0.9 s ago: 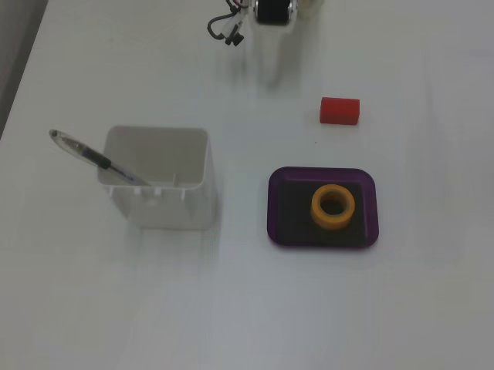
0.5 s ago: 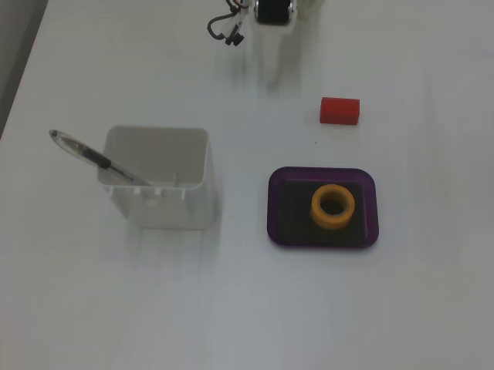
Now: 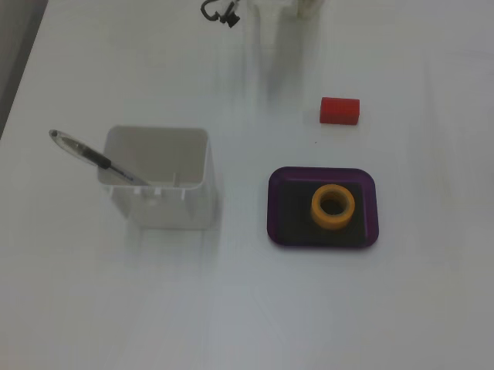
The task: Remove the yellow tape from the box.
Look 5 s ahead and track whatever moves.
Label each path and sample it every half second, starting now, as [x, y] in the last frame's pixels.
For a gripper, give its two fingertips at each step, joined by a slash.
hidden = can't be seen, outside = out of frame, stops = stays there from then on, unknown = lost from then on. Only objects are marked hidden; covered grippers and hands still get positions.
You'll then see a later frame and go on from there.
yellow tape roll: [333, 207] [333, 207] [333, 207] [333, 207] [333, 207] [333, 207] [332, 188] [331, 141] [331, 93] [274, 81] [277, 92]
gripper: [263, 50]/[263, 50] [264, 47]/[264, 48] [311, 78]/[317, 84] [317, 120]/[324, 129] [322, 156]/[331, 167] [325, 185]/[334, 197] [323, 188]/[329, 196] [333, 173]/[334, 173] [331, 88]/[331, 88] [273, 76]/[273, 77] [276, 82]/[276, 82]

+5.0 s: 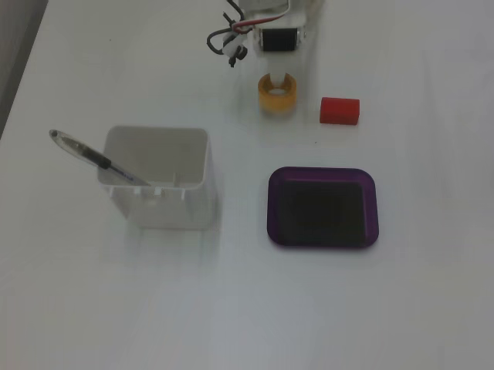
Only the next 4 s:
gripper: [276, 82]/[276, 82] [276, 85]/[276, 85] [276, 86]/[277, 91] [274, 74]/[276, 81] [274, 33]/[275, 34] [277, 70]/[276, 73] [278, 75]/[277, 76] stops

